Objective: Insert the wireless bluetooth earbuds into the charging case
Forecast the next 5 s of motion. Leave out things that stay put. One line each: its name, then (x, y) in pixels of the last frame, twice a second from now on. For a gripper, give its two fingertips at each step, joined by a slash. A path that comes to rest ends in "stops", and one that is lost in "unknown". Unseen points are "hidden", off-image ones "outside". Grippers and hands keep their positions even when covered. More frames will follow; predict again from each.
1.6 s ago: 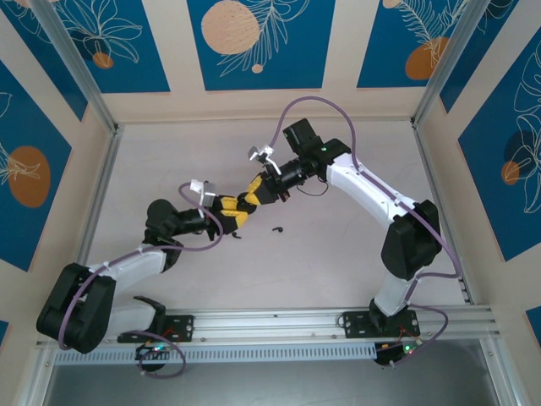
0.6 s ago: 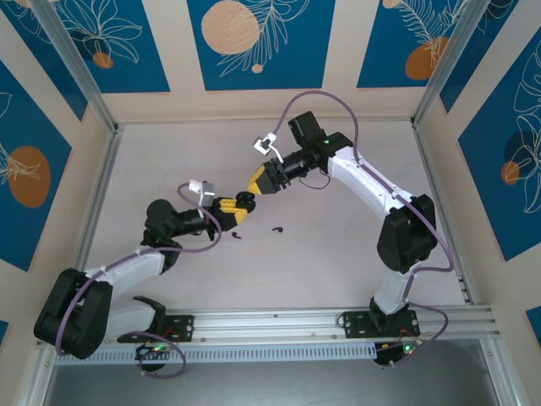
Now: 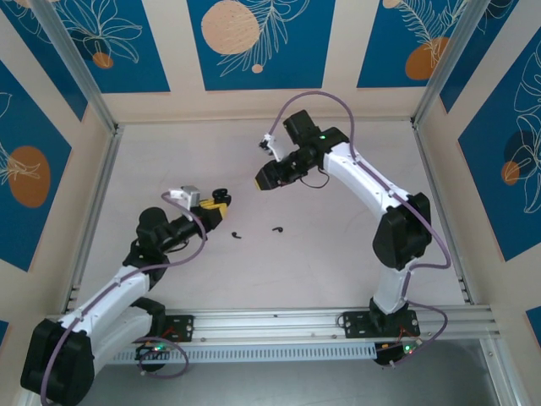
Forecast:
black charging case: (221, 198) (205, 201) (188, 205) (175, 207) (175, 207) (180, 206) (204, 206) (235, 205) (242, 198) (240, 195) (239, 193)
black earbud: (236, 235) (236, 235) (236, 235) (236, 235) (237, 234) (241, 230) (254, 207) (254, 195) (244, 198) (242, 195) (241, 194)
robot's left gripper: (221, 202)/(224, 204) (187, 205)/(190, 205) (177, 211)/(180, 210) (177, 212)/(180, 211) (177, 212)/(180, 211) (179, 210)/(182, 210) (206, 210)/(209, 211) (237, 208)/(239, 210) (244, 202)/(246, 204) (243, 199)/(244, 202) (241, 198)/(243, 200)
robot's right gripper: (257, 188)/(264, 185) (236, 216)/(243, 210) (232, 233)/(236, 226) (233, 236)/(236, 230) (235, 235)/(237, 231) (238, 232)/(240, 230) (253, 203)/(255, 202) (256, 187)/(259, 186) (243, 188)/(246, 187) stops

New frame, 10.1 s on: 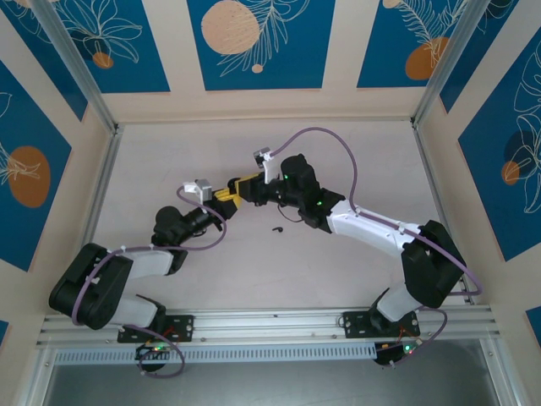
robot's right gripper: (236, 185)/(240, 182) (236, 186)/(241, 183) (236, 187)/(242, 184) (236, 188)/(242, 184) (236, 188)/(244, 183) (236, 187)/(246, 182) (243, 181)/(252, 175) (251, 181)/(256, 177) (246, 184)/(251, 181) (241, 185)/(246, 182) (243, 186)/(246, 184)

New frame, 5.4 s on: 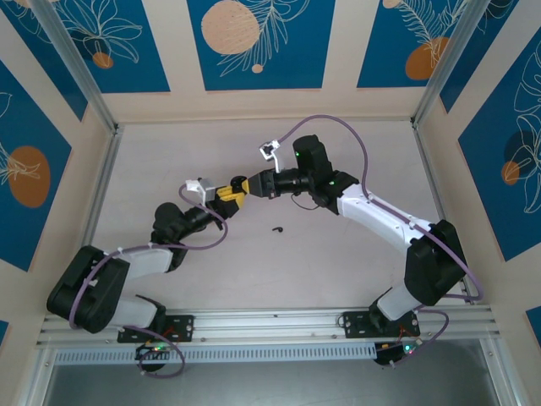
robot's right gripper: (242, 187)/(245, 185) (241, 186)/(244, 186) (239, 187)/(242, 187) (231, 196)/(234, 195) (234, 193)/(238, 191) (246, 184)/(252, 182) (243, 188)/(248, 187) (241, 190)/(243, 189) (238, 189)/(242, 188) stops

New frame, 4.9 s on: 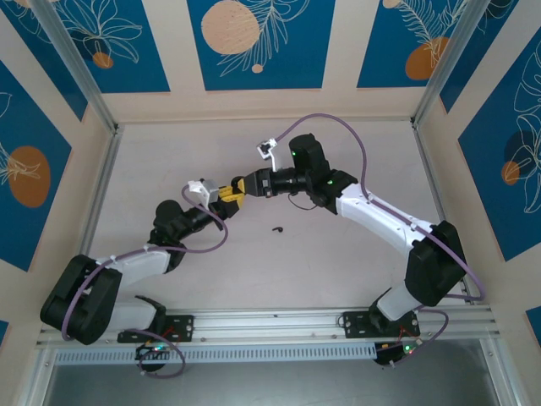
black charging case: (239, 185) (239, 185) (239, 185) (239, 185) (239, 185) (238, 188) (232, 190) stops
robot's left gripper: (240, 191)/(243, 194) (240, 191)/(243, 194) (240, 191)/(243, 194) (240, 191)/(243, 194) (240, 191)/(243, 194) (238, 193)/(240, 196) (233, 196)/(235, 198) stops
robot's right gripper: (239, 186)/(244, 184) (242, 187)/(248, 186) (243, 188)/(247, 187) (240, 188)/(243, 187) (238, 188)/(240, 187) (262, 182)/(268, 181) (270, 229)/(281, 234) (270, 231)/(281, 236) (265, 218)/(275, 222) (266, 218)/(276, 217) (269, 226)/(278, 222)

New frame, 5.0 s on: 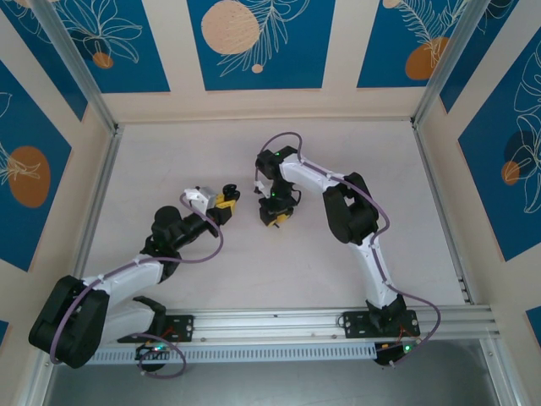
black charging case: (231, 193) (231, 194) (231, 194) (235, 194) (240, 195) (241, 194) (240, 194) (240, 194) (240, 194) (244, 193) (250, 194)
black earbud: (235, 195) (235, 196) (236, 196) (239, 197) (243, 198) (245, 197) (244, 196) (243, 197) (243, 196) (248, 196) (254, 197)
black earbud: (275, 223) (276, 223) (277, 224) (266, 209) (251, 190) (243, 188) (240, 192) (240, 194) (239, 194) (243, 194) (249, 195)
robot's left gripper: (231, 198)/(234, 201) (231, 199)/(234, 201) (231, 199)/(234, 201) (239, 202)/(241, 205) (242, 200)/(244, 203) (241, 200)/(244, 202) (241, 199)/(243, 201) (241, 200)/(243, 202) (241, 200)/(243, 203) (247, 199)/(249, 202) (252, 199)/(253, 202)
robot's right gripper: (269, 226)/(278, 222) (270, 225)/(276, 222) (272, 224)/(276, 222) (268, 198)/(272, 198) (250, 180)/(254, 181) (242, 184)/(246, 185) (241, 189)/(244, 190) (241, 191)/(247, 193) (242, 190)/(250, 194) (257, 176)/(270, 179) (249, 180)/(254, 181)

